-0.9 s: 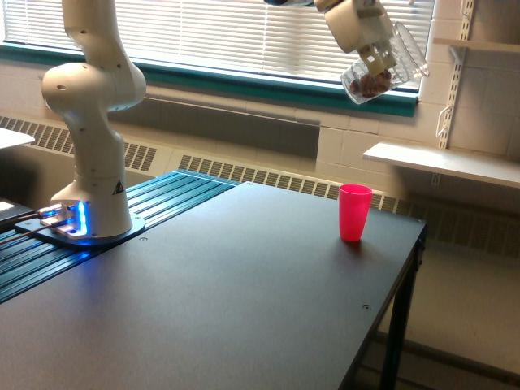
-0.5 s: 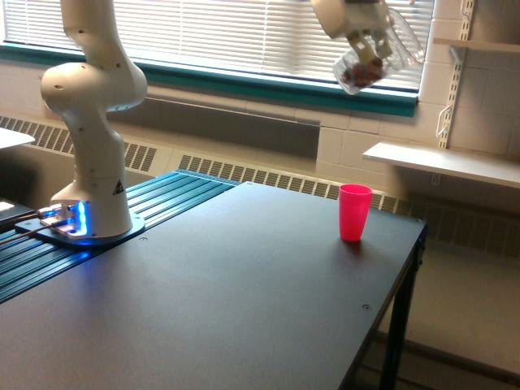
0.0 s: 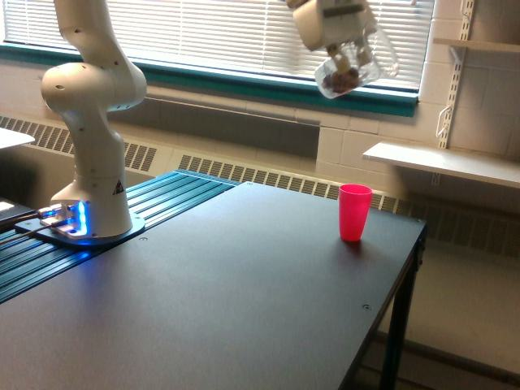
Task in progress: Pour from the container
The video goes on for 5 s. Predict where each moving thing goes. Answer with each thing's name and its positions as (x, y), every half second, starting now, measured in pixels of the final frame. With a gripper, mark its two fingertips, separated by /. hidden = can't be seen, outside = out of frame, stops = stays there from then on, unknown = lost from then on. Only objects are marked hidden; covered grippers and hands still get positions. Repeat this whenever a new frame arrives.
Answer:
clear plastic container: (357, 62) (333, 76) (318, 88) (317, 101) (319, 122) (321, 137) (326, 138) (322, 141) (325, 144) (330, 147) (329, 152)
red wrapped candy: (350, 77) (325, 88) (311, 100) (310, 113) (312, 132) (324, 151) (344, 225) (346, 246) stops
dark wrapped candies: (338, 83) (315, 90) (302, 100) (302, 110) (303, 128) (305, 139) (311, 141) (307, 143) (313, 148) (322, 154) (329, 165)
gripper: (354, 69)/(357, 69) (329, 81)/(331, 80) (316, 94)/(318, 93) (314, 106)/(316, 105) (318, 126)/(321, 125) (317, 141)/(318, 141) (325, 140)/(327, 139) (319, 143)/(321, 143) (318, 147)/(319, 147) (327, 148)/(329, 148) (326, 154)/(327, 154)

